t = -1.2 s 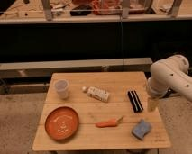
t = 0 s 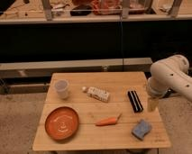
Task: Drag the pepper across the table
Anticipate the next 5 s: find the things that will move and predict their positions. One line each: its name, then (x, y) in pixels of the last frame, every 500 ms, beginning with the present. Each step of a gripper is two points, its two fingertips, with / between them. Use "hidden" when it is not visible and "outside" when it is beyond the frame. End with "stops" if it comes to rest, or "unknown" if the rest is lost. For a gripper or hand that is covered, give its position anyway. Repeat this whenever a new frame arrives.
robot's right gripper: (149, 112)/(143, 90) (148, 113)/(142, 91) (139, 116)/(132, 94) (132, 121)/(123, 99) (127, 125)/(117, 104) (121, 130)/(112, 109) (119, 132)/(111, 111) (117, 134)/(108, 113) (114, 135)/(106, 114) (111, 134)/(103, 113) (109, 135)/(101, 114)

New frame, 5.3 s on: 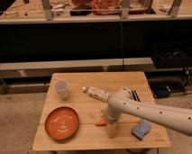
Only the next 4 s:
orange pepper: (108, 121) (108, 121) (108, 122) (110, 124) (115, 125) (118, 125) (120, 124) (121, 123) (120, 122)
robot's right gripper: (108, 135)/(100, 114) (109, 135)/(101, 114) (107, 131)/(103, 118) (109, 127)/(107, 121) (113, 125)/(112, 123) (116, 125)/(116, 123) (119, 124)/(119, 123) (119, 122)/(119, 121) (119, 121)/(118, 120)

